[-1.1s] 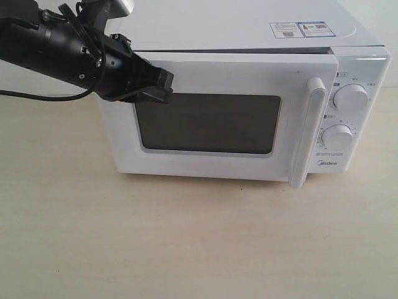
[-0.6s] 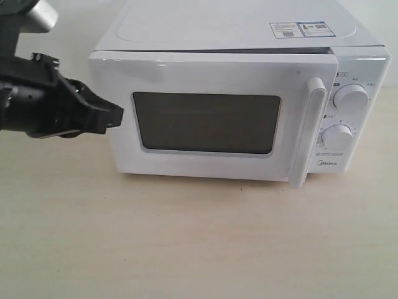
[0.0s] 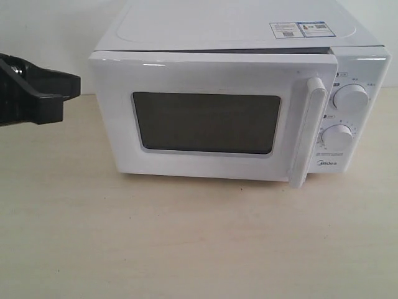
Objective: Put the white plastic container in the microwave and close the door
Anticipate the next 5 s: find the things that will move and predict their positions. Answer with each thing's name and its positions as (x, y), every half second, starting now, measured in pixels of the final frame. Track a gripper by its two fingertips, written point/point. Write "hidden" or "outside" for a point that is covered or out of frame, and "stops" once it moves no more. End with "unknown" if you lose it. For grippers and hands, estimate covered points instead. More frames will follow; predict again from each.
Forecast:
robot's left gripper: (77, 83)/(79, 84) (75, 82)/(77, 82) (76, 86)/(79, 86) (77, 88)/(79, 89) (76, 87)/(78, 88) (72, 81)/(75, 82) (68, 76)/(70, 77) stops
robot's right gripper: outside outside (291, 99)/(291, 99) (280, 77)/(280, 77) (264, 82)/(264, 82) (280, 76)/(280, 76) (247, 87)/(247, 87) (275, 91)/(275, 91) (367, 61)/(367, 61) outside outside

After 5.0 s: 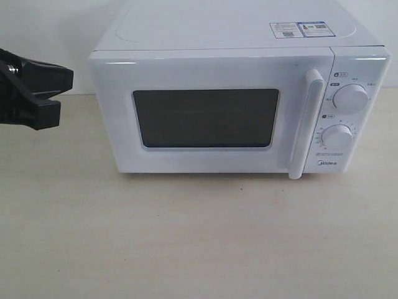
robot's left gripper: (68, 76)/(70, 77) (68, 76)/(70, 77) (67, 75)/(70, 77) (67, 75)/(70, 77) (47, 62)/(50, 64) outside outside outside outside stops

